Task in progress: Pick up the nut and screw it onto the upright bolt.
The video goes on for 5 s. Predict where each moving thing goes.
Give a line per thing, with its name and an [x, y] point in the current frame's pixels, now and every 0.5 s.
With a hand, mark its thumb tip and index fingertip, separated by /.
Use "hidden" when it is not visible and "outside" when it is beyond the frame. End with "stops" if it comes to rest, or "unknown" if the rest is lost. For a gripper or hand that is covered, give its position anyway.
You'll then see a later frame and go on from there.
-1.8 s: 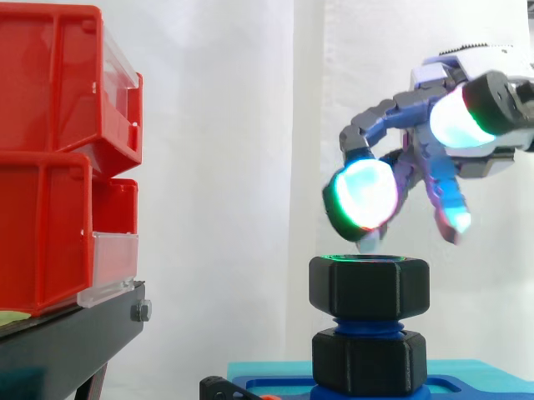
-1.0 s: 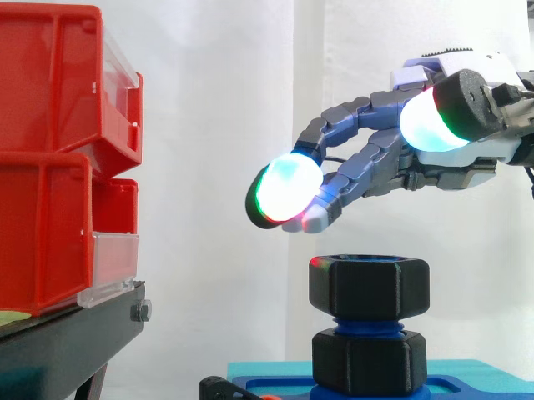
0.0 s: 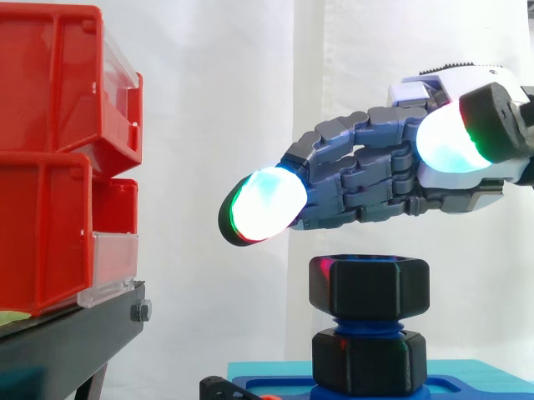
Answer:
robot hand with glowing fingertips: [426, 150]/[249, 231] [436, 172]/[252, 254] [439, 175]/[255, 261] [439, 174]/[258, 264] [440, 173]/[260, 267] [436, 209]/[253, 298] [430, 209]/[279, 304] [424, 201]/[315, 303] [413, 198]/[364, 289] [395, 147]/[300, 239] [396, 151]/[248, 223]

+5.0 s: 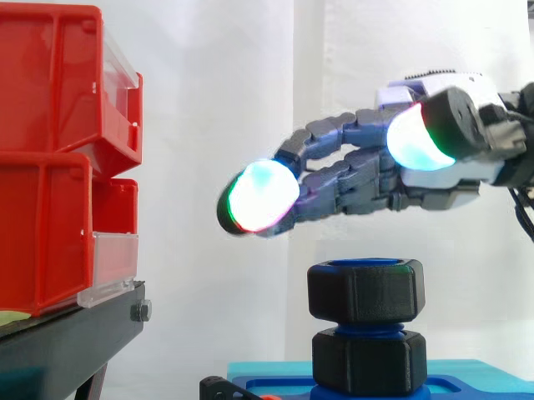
robot hand with glowing fingertips: [396, 151]/[248, 223] [407, 167]/[253, 251] [419, 198]/[278, 289] [415, 200]/[313, 294] [411, 201]/[348, 299] [400, 190]/[373, 283] [381, 127]/[263, 218] [397, 146]/[251, 234] [404, 165]/[252, 252] [406, 188]/[257, 274] [410, 191]/[272, 284]

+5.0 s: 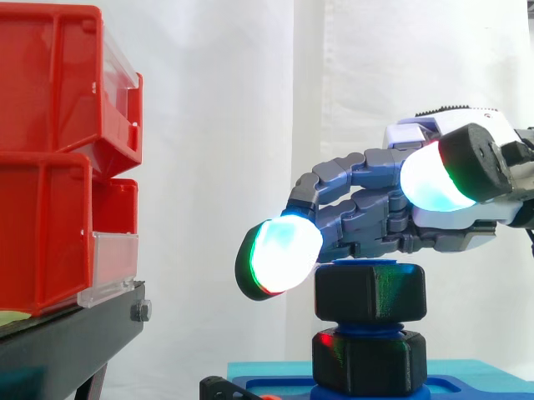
robot hand with glowing fingertips: [410, 191]/[272, 284] [411, 197]/[285, 292] [406, 207]/[345, 302] [400, 208]/[378, 293] [386, 167]/[286, 261] [393, 182]/[258, 269] [404, 210]/[258, 294] [418, 239]/[275, 327] [414, 235]/[290, 328] [410, 230]/[306, 329] [406, 226]/[321, 329]

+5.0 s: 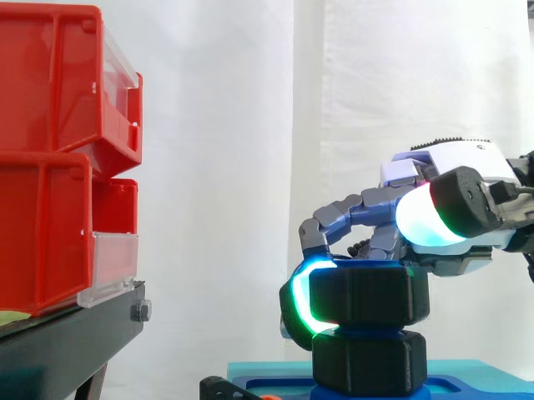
robot hand with glowing fingertips: [406, 226]/[321, 329] [399, 210]/[296, 309] [393, 195]/[271, 288] [394, 192]/[258, 285] [406, 209]/[262, 308] [415, 223]/[287, 329] [408, 225]/[321, 328] [400, 224]/[343, 325] [396, 220]/[351, 321] [386, 194]/[308, 296] [388, 176]/[269, 286]

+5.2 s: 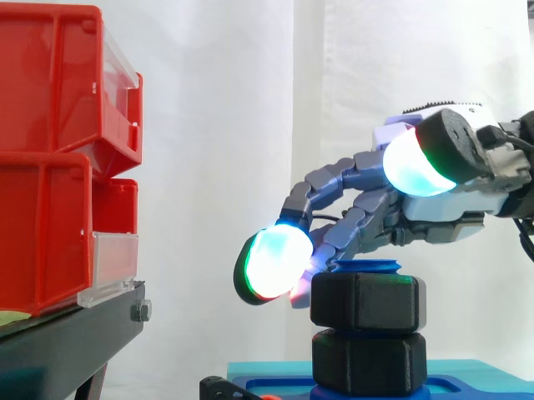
robot hand with glowing fingertips: [393, 175]/[264, 290] [402, 198]/[252, 306] [405, 204]/[251, 305] [406, 207]/[255, 306] [407, 211]/[269, 315] [409, 232]/[294, 335] [400, 227]/[334, 331] [390, 203]/[340, 305] [379, 169]/[300, 278] [376, 170]/[271, 274] [383, 190]/[266, 288]

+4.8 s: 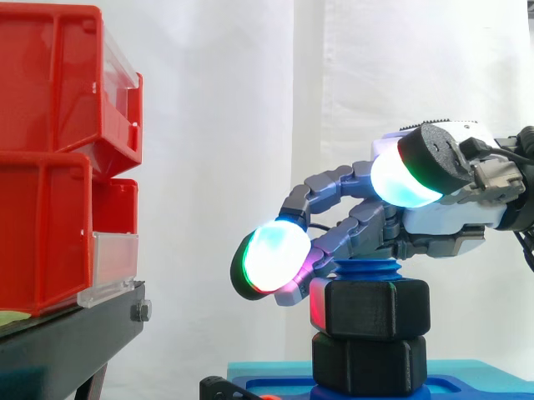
robot hand with glowing fingertips: [380, 187]/[261, 283] [387, 195]/[275, 298] [394, 204]/[289, 312] [397, 209]/[305, 321] [399, 215]/[330, 320] [409, 230]/[360, 318] [411, 233]/[351, 321] [399, 195]/[299, 290] [402, 189]/[269, 283] [410, 202]/[254, 292] [412, 208]/[251, 299]

